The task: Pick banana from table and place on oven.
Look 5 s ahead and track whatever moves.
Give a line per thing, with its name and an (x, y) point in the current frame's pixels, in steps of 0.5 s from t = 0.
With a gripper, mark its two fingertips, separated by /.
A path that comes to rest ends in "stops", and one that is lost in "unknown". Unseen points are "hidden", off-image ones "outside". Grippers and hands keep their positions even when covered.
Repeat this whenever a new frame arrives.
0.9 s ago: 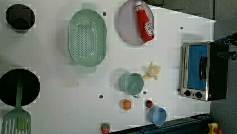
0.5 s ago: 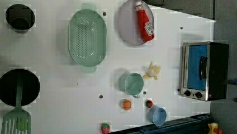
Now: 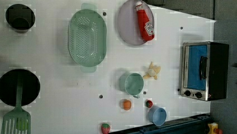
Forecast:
peeled toy banana: (152, 71) (152, 71) (152, 71) (152, 71) (152, 71) (152, 71) (176, 67) (211, 62) (234, 60) (230, 67) (227, 72)
black robot gripper: outside (173, 67)/(183, 81) (160, 66)/(169, 78) (148, 70)/(157, 82) (146, 73)/(151, 78) (145, 73)/(149, 77) (168, 69)/(172, 73) outside outside (226, 68)/(229, 72) (227, 71)/(233, 78)

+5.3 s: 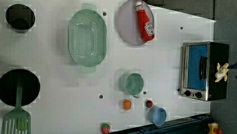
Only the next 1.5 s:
black robot gripper: (227, 68)/(236, 80) outside outside (206, 59)/(216, 76)

